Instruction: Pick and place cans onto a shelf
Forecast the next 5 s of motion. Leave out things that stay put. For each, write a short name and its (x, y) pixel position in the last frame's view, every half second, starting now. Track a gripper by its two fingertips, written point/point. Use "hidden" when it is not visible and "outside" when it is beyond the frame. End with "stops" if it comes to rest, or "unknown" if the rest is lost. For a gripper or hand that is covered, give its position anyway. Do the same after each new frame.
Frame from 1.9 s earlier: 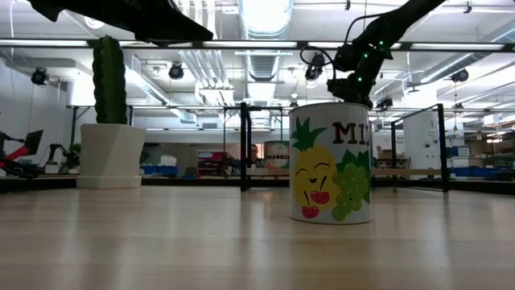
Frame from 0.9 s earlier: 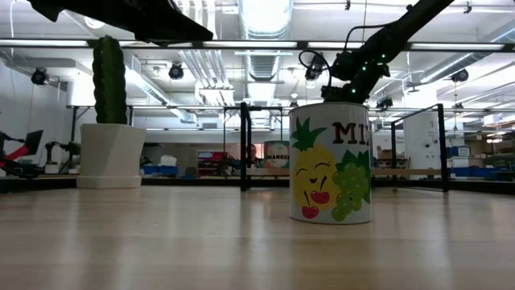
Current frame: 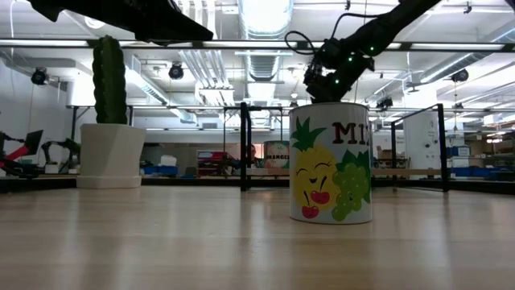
robot's left gripper: (212, 37)/(212, 37) (212, 37)/(212, 37) (212, 37)/(212, 37) (212, 37)/(212, 37) (212, 37)/(212, 37) (212, 35)/(212, 35) (213, 32)/(213, 32) (219, 8)/(219, 8) outside (256, 12)/(256, 12) (256, 31)/(256, 31)
robot's right gripper: (308, 123)/(308, 123) (306, 131)/(306, 131) (310, 133)/(310, 133) (310, 133)/(310, 133) (311, 133)/(311, 133) (308, 97)/(308, 98) (316, 36)/(316, 36) (356, 19)/(356, 20) (373, 27)/(373, 28) (345, 63)/(345, 63) (349, 46)/(323, 67)

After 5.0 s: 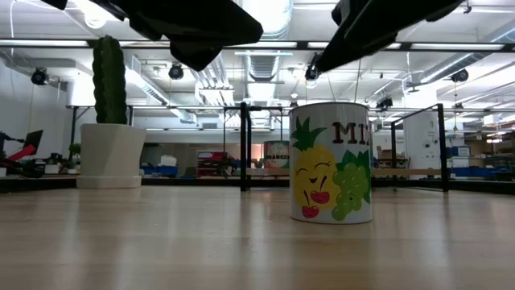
white mixed fruit can: (331, 163) (330, 156) (333, 160) (334, 163) (350, 131) (377, 104) (400, 103) (401, 115) (402, 127) (402, 135) (402, 138)
robot's left gripper: (256, 31)/(256, 31) (256, 37)/(256, 37) (256, 37)/(256, 37) (256, 37)/(256, 37) (257, 35)/(257, 35) (259, 32)/(259, 32) (259, 31)/(259, 31) (264, 20)/(264, 20) (264, 14)/(264, 14) outside outside
robot's right gripper: (349, 46)/(323, 67) (347, 110)/(320, 119) (343, 115)/(319, 121) (360, 133)/(330, 138) (351, 130)/(330, 134) (380, 72)/(372, 80) (413, 94)/(421, 100) (411, 113)/(423, 111) (400, 118)/(415, 116) (398, 129)/(415, 127) (395, 130)/(412, 128)

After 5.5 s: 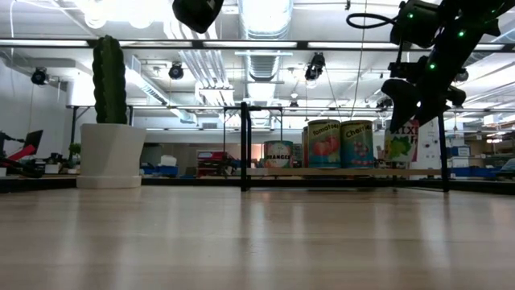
robot's left gripper: outside outside outside outside outside outside outside outside outside outside (138, 1)/(138, 1)
robot's right gripper: (394, 130)/(411, 128) (394, 131)/(413, 128) (391, 123)/(410, 121) (395, 98)/(408, 102) (416, 132)/(417, 132) (415, 138)/(415, 138) (413, 136)/(413, 136) (408, 133)/(408, 133) (386, 92)/(386, 92) (381, 33)/(381, 33) (400, 22)/(400, 23)

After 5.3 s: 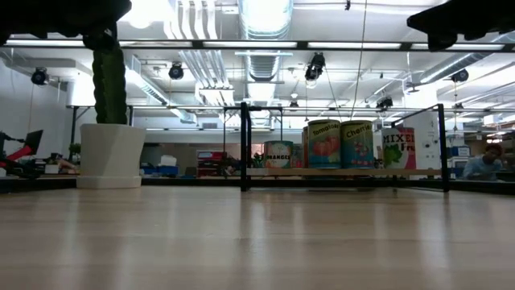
robot's left gripper: (130, 5)/(130, 5) (112, 1)/(112, 1) (102, 1)/(102, 1) (106, 28)/(106, 28) (109, 42)/(109, 42) (111, 51)/(111, 51) stops
robot's right gripper: (408, 23)/(407, 23) (424, 10)/(423, 10) (429, 24)/(428, 25) (426, 58)/(425, 58) (419, 72)/(419, 72) stops

